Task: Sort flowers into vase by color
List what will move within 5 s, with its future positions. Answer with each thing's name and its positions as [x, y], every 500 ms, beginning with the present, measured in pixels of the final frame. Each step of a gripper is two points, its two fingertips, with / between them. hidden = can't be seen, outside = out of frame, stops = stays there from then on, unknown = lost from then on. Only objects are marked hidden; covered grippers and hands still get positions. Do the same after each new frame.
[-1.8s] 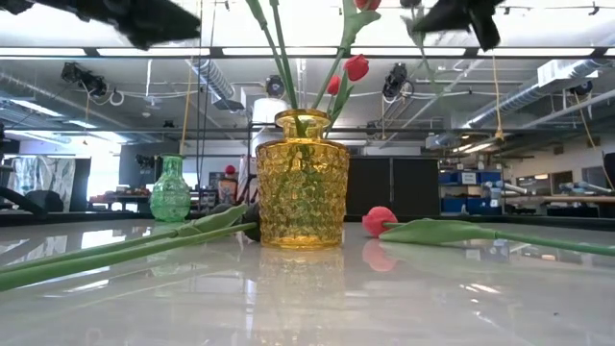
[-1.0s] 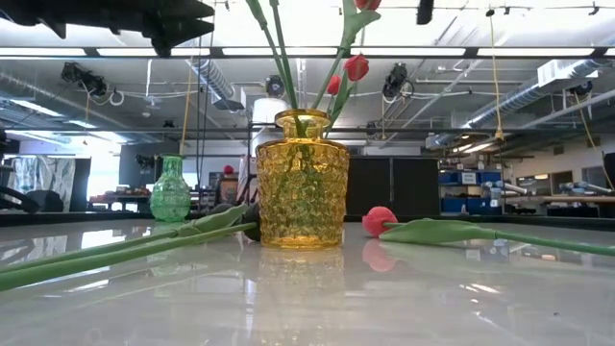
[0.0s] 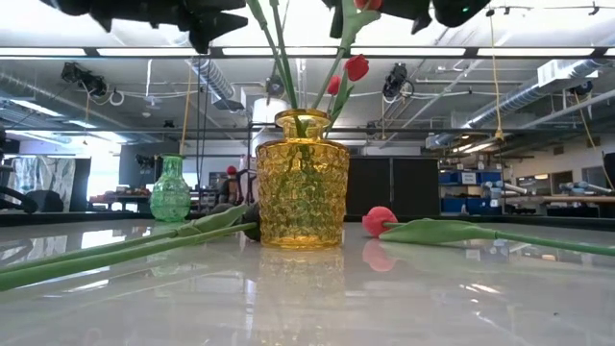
black tulip with green stem: [280, 37] [266, 41] [265, 41] [265, 41] [265, 41] [265, 41] [264, 42] [259, 45] [232, 43] [207, 42] [189, 40]
robot's left gripper: [248, 22]/[247, 5] [269, 19]/[267, 1] [279, 14]/outside [278, 12]/outside [278, 8]/outside [277, 7]/[277, 5] [276, 17]/[276, 15] [273, 25]/[272, 23] [242, 34]/[243, 33] [210, 35]/[211, 35] [195, 32]/[195, 32]
robot's right gripper: outside outside outside outside outside outside outside outside outside outside/[395, 4] [405, 27]/[401, 41]

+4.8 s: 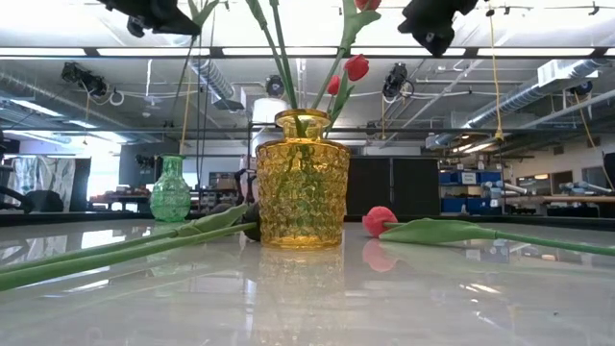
black tulip with green stem: [192, 41] [186, 41] [188, 51] [188, 66] [188, 78] [186, 87] [187, 99] [189, 113] [189, 115] stops
robot's left gripper: [199, 32]/[200, 32] [189, 25]/[190, 25] [190, 43]/[191, 43] [190, 62]/[190, 62] [189, 74]/[190, 73] [186, 82]/[187, 82] [185, 91]/[186, 91] [189, 108]/[190, 108] [189, 108]/[190, 108] [188, 108]/[191, 108] [183, 109]/[191, 109]
robot's right gripper: [406, 13]/[401, 27] [403, 45]/[400, 59] [395, 44]/[392, 57] [397, 41]/[393, 55] [397, 40]/[393, 54] [396, 39]/[391, 53] stops

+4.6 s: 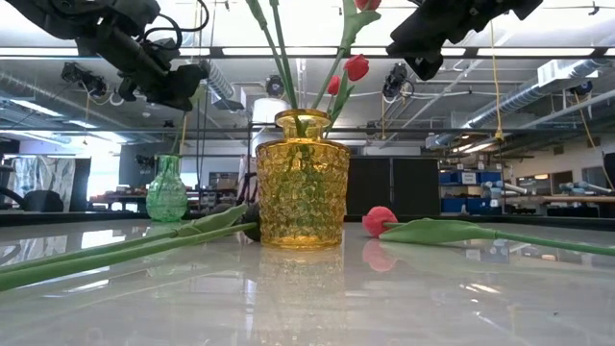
long green tulip stem: [281, 69] [281, 69] [281, 69] [281, 69] [281, 69] [281, 69] [288, 69] [288, 69] [291, 69] stops
robot's left gripper: [187, 108]/[192, 108] [180, 111]/[189, 112] [169, 100]/[178, 102] [153, 95]/[162, 93] [156, 77]/[163, 64] [161, 90]/[170, 79] [156, 150]/[172, 144] [58, 159]/[56, 158] [149, 118]/[135, 95] [143, 210]/[152, 204] [168, 206]/[192, 194]
robot's right gripper: [394, 36]/[389, 50] [394, 36]/[389, 50] [394, 38]/[388, 51] [395, 39]/[389, 52] [401, 58]/[396, 69] [399, 65]/[395, 75] [401, 69]/[396, 77] stops

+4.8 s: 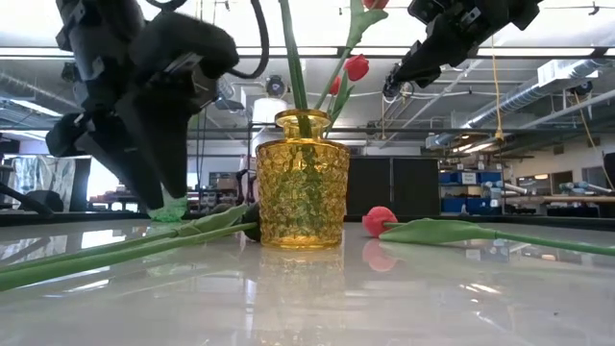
black tulip with green stem: [152, 236] [151, 236] [150, 236] [147, 235] [136, 235] [126, 234] [117, 234] [117, 236] [123, 225] [128, 195] [152, 137]
robot's left gripper: [158, 209]/[179, 199] [170, 222]/[195, 212] [174, 226]/[200, 218] [142, 233]/[167, 230] [97, 208]/[118, 209] [135, 192]/[163, 186] [127, 211]/[159, 207] [120, 243]/[150, 243] [127, 242]/[132, 242] [114, 198]/[116, 198] [130, 135]/[132, 135]

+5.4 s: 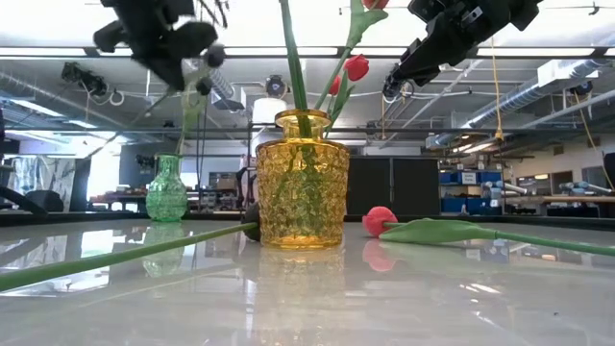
black tulip with green stem: [171, 90] [176, 72] [181, 55] [184, 41] [177, 45] [173, 60] [176, 56] [179, 70] [180, 80] [177, 89] [174, 98]
robot's left gripper: [180, 89]/[182, 89] [182, 28]/[184, 28] [196, 9]/[198, 9] [191, 32]/[193, 32] [186, 31]/[187, 31] [178, 54]/[180, 54] [180, 46]/[181, 46] [184, 63]/[185, 63] [183, 74]/[185, 74] [177, 78]/[182, 77] [171, 88]/[181, 88]
robot's right gripper: [402, 69]/[395, 76] [392, 58]/[386, 66] [386, 50]/[381, 59] [386, 50]/[381, 58] [386, 50]/[381, 59] [385, 48]/[380, 57] stops

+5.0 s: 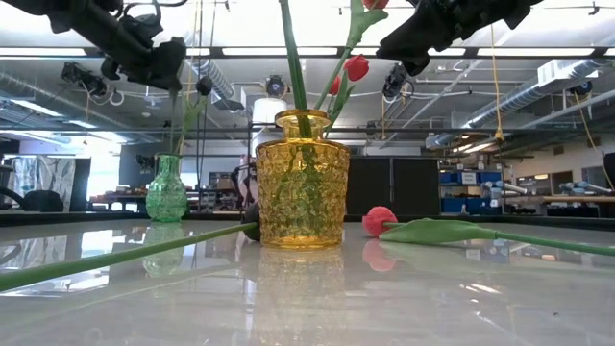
black tulip with green stem: [174, 98] [174, 107] [173, 117] [173, 124] stops
robot's left gripper: [171, 88]/[181, 88] [151, 94]/[165, 97] [121, 96]/[136, 87] [127, 122]/[138, 104] [139, 133]/[148, 102] [160, 137]/[156, 103] [152, 179]/[149, 169] [157, 177]/[155, 169] stops
robot's right gripper: [383, 44]/[378, 53] [385, 47]/[380, 56] [385, 47]/[380, 56] [386, 49]/[381, 58] [389, 62]/[385, 71] [424, 102]/[421, 111] [471, 98]/[474, 113] [481, 104]/[490, 120] [494, 178]/[505, 184] [482, 197]/[494, 200] [484, 203]/[497, 205]

